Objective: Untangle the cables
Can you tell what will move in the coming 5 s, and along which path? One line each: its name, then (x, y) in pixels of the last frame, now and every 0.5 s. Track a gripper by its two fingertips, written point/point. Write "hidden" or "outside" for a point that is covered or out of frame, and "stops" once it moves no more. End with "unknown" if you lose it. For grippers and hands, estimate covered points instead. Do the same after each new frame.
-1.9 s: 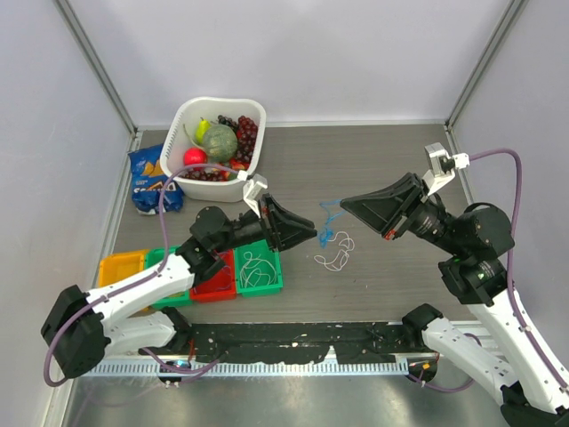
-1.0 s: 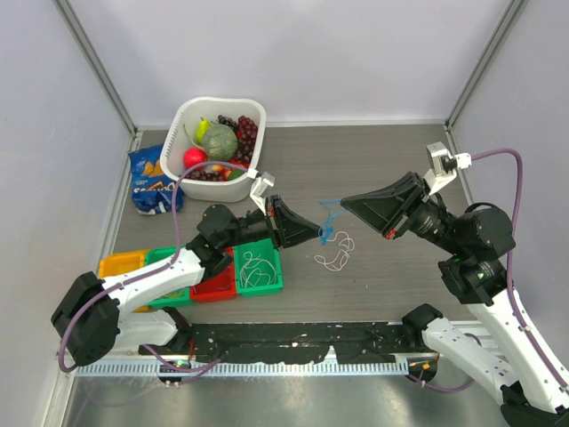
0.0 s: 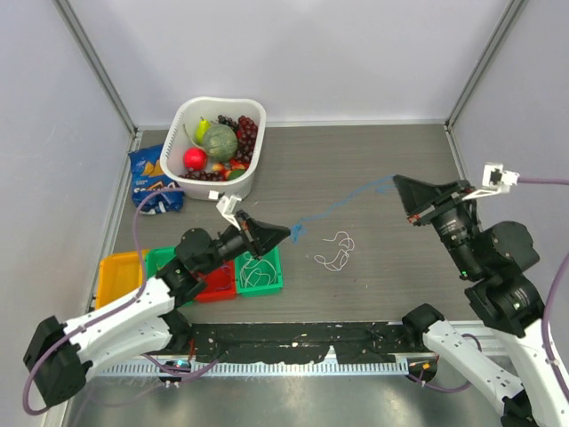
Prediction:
blue cable: (340, 206) (399, 218) (421, 231) (312, 222) (287, 242) (258, 237) (265, 238) (265, 239) (265, 220) (264, 212) (265, 213)
robot's left gripper: (288, 229)/(288, 229) (245, 225)/(246, 225) (228, 217)/(235, 219) (225, 219)/(246, 227) (203, 223)/(225, 230) (240, 236)/(259, 247) (253, 212)/(274, 231) (280, 213)/(280, 213) (261, 190)/(261, 190) (257, 195)/(257, 195) (257, 194)/(258, 194)
robot's right gripper: (394, 175)/(395, 175) (436, 187)/(437, 188) (412, 189)/(413, 189) (322, 198)/(323, 197) (277, 214)/(277, 214) (270, 210)/(270, 210) (277, 219)/(277, 219) (275, 221)/(280, 213) (285, 250)/(300, 241) (280, 241)/(288, 233) (274, 242)/(283, 234)

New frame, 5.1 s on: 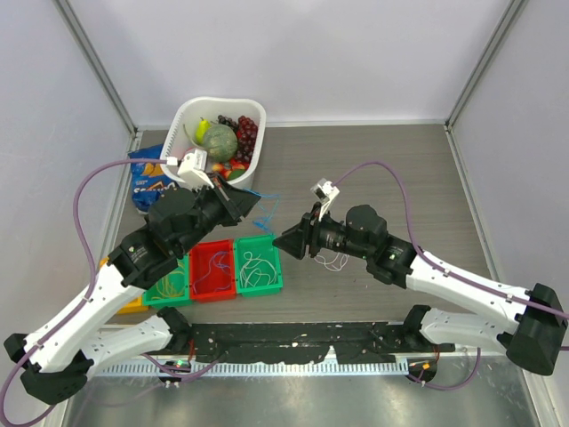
blue cable: (265, 213) (267, 215) (268, 215) (268, 215) (269, 215) (247, 218) (222, 224) (208, 242) (221, 264) (219, 256) (214, 251)
robot's left gripper: (257, 194)/(258, 194) (259, 194)/(260, 194) (261, 194)/(261, 194) (261, 195)/(261, 195) (261, 194)/(261, 194) (200, 196)/(201, 196) (138, 211)/(139, 211) (151, 215)/(151, 215) (200, 265)/(200, 265) (190, 257)/(190, 257) (192, 255)/(193, 255)
robot's right gripper: (274, 242)/(282, 234) (272, 241)/(279, 234) (272, 241)/(276, 237) (271, 241)/(274, 238) (274, 242)/(274, 241) (317, 228)/(317, 228) (347, 232)/(348, 232) (283, 241)/(284, 241) (238, 253)/(239, 253) (232, 234)/(233, 234) (218, 238)/(219, 238)

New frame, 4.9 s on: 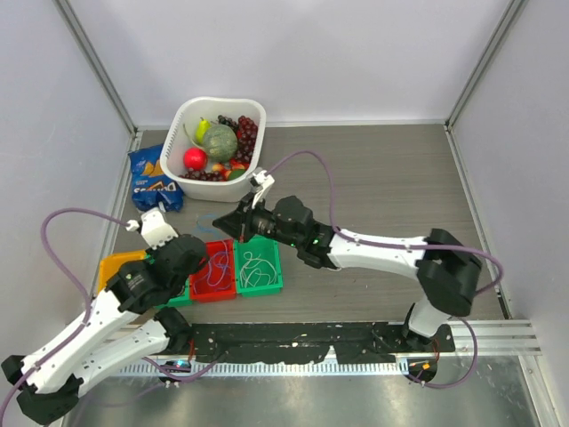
blue cable: (212, 246) (216, 265) (212, 268) (210, 272) stops
white cable: (337, 252) (337, 252) (337, 252) (337, 252) (337, 252) (337, 252) (333, 251) (313, 246) (305, 252) (305, 250) (304, 245)
robot's left gripper: (186, 247)/(187, 247) (202, 273)/(203, 273) (196, 281)/(210, 270) (176, 259)/(194, 249) (189, 242)/(214, 235) (215, 240)/(239, 237) (250, 245)/(272, 245) (282, 246)/(302, 249) (306, 245)/(314, 247) (303, 246)/(309, 248) (301, 258)/(307, 260)
robot's right gripper: (215, 222)/(215, 222) (224, 252)/(224, 252) (216, 261)/(217, 260) (211, 274)/(220, 269) (292, 234)/(311, 231) (340, 251)/(355, 254) (341, 258)/(342, 258) (322, 247)/(322, 247) (314, 254)/(314, 253) (315, 251)/(315, 251) (314, 249)/(315, 249)

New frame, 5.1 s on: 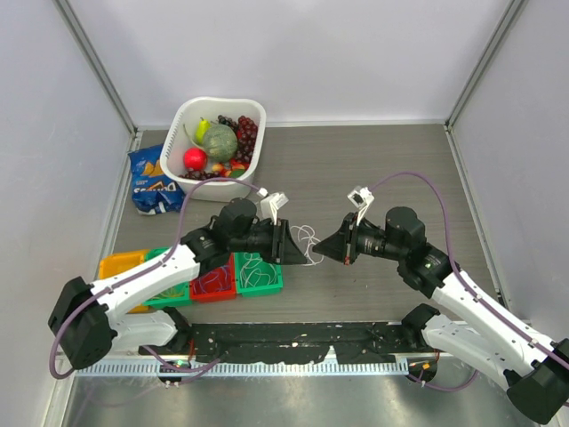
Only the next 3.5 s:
white cable: (304, 245) (299, 238) (276, 227) (258, 229) (256, 245) (253, 261) (255, 269) (257, 270)
robot's left gripper: (301, 258)/(306, 260) (279, 234)/(280, 234) (240, 225)/(240, 225) (240, 225)/(240, 225) (243, 246)/(243, 246) (236, 251)/(236, 251) (242, 261)/(249, 261) (226, 238)/(254, 240)
robot's right gripper: (314, 248)/(314, 248) (313, 241)/(313, 241) (311, 241)/(318, 240) (317, 244)/(327, 242) (320, 243)/(331, 240) (320, 242)/(331, 240) (324, 239)/(334, 237) (339, 226)/(364, 225)

